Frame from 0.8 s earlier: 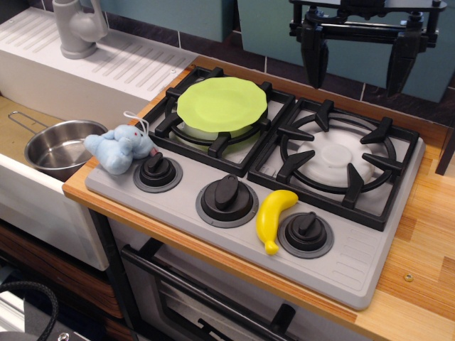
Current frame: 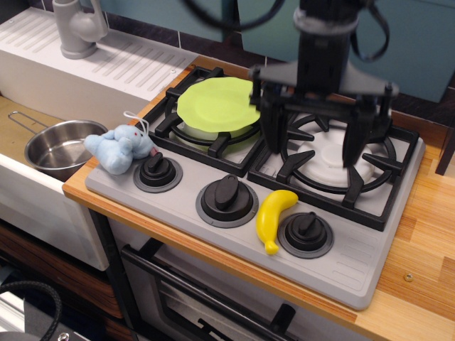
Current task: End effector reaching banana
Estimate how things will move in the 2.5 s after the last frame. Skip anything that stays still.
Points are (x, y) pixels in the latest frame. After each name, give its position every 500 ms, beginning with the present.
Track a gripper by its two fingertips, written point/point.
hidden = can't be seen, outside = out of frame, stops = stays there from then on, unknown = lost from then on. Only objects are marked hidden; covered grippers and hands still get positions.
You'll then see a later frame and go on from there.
yellow toy banana: (272, 218) (272, 218) (272, 218) (275, 218) (278, 218) (282, 217)
black robot gripper: (275, 153)/(348, 167) (267, 193)/(337, 211) (252, 219)/(317, 240) (250, 228)/(308, 249) (255, 230)/(305, 248) (259, 232)/(302, 247)

